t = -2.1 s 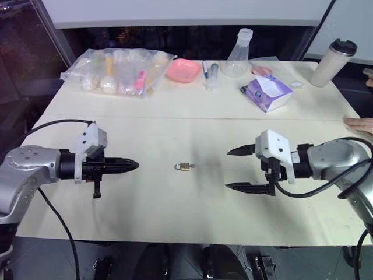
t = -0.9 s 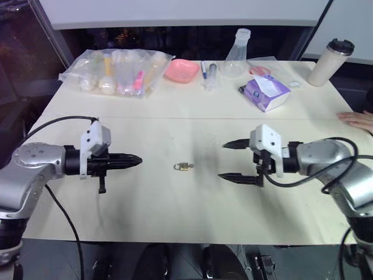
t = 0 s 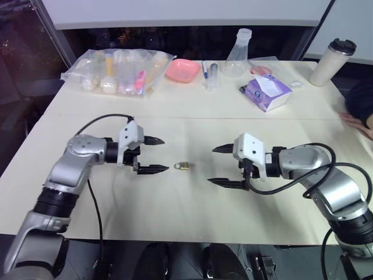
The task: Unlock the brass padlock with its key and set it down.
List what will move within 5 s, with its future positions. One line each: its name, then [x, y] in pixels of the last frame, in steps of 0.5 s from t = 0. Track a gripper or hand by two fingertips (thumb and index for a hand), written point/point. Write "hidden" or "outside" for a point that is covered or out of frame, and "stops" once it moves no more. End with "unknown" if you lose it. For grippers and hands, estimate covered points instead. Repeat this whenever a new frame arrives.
brass padlock: [182, 167] [182, 167] [184, 165] [178, 160] [173, 153] [175, 148] [179, 145] [180, 145] stops
small silver key: [192, 166] [192, 166] [192, 164] [187, 160] [182, 153] [185, 147] [188, 144] [189, 145] [190, 148] [191, 147] [192, 145]
left gripper: [165, 143]/[169, 168] [185, 150]/[186, 173] [188, 162]/[187, 169] [182, 157]/[182, 165] [177, 150]/[177, 159] [180, 144]/[179, 153] [183, 141]/[182, 150] [184, 142]/[184, 151] stops
right gripper: [212, 150]/[207, 179] [221, 150]/[213, 178] [222, 151]/[213, 179] [220, 144]/[212, 174] [214, 134]/[210, 164] [201, 131]/[201, 152] [191, 136]/[192, 145] [189, 141]/[190, 146] [188, 146]/[189, 149] [189, 146]/[190, 149] [189, 136]/[192, 149]
hand on the right: outside [368, 135]/[371, 146] outside outside [365, 125]/[368, 138] [363, 125]/[365, 138] [362, 127]/[364, 139] [361, 128]/[364, 139] [361, 128]/[364, 139] outside [360, 132]/[363, 143]

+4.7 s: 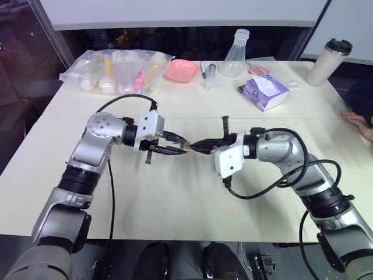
left gripper: [187, 141]/[186, 152] [186, 141]/[186, 151] [187, 139]/[187, 149] [188, 138]/[187, 148] [180, 127]/[181, 154] [175, 127]/[176, 134] [177, 135]/[178, 139] [179, 143]/[180, 145] [175, 153]/[174, 156] [177, 151]/[176, 154] [182, 135]/[182, 137]
right gripper: [189, 145]/[190, 148] [188, 129]/[193, 149] [184, 136]/[189, 148] [181, 141]/[185, 147] [181, 141]/[185, 147] [184, 141]/[188, 146] [184, 140]/[188, 146] [185, 140]/[188, 146] [185, 140]/[189, 146] [183, 140]/[187, 147] [182, 143]/[186, 150]
hand on the left: [350, 110]/[342, 113] [350, 118]/[340, 113] [349, 118]/[340, 113] [348, 117]/[339, 114] [347, 117]/[338, 112] [347, 118]/[339, 113] [348, 118]/[339, 113] [349, 118]/[340, 114] [350, 119]/[341, 114] [350, 119]/[341, 114] [347, 117]/[337, 113]

